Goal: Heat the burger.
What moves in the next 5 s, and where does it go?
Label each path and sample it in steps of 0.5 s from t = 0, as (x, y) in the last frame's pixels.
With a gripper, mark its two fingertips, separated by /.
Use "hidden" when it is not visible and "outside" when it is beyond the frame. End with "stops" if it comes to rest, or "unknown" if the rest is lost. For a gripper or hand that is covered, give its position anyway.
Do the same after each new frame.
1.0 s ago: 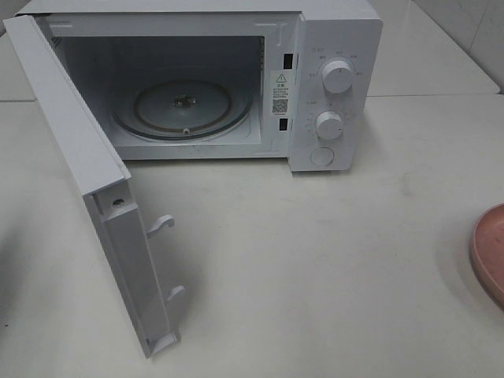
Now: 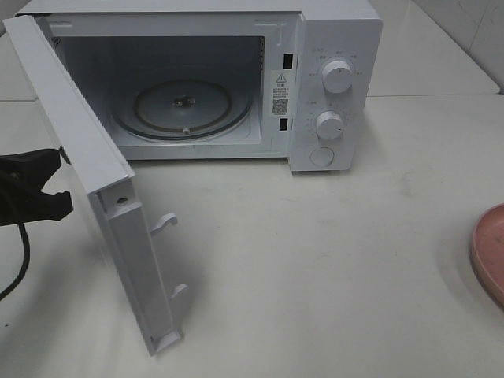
white microwave door: (93, 179) (123, 149) (154, 120) (160, 102) (160, 95) stops
black robot gripper: (71, 203)/(60, 158) (135, 172)/(113, 134) (200, 141)/(167, 110) (246, 115)/(209, 90) (281, 117)/(243, 94) (298, 120)/(264, 99) (296, 147)/(278, 127) (287, 223)/(280, 197) (206, 229)/(202, 204) outside outside

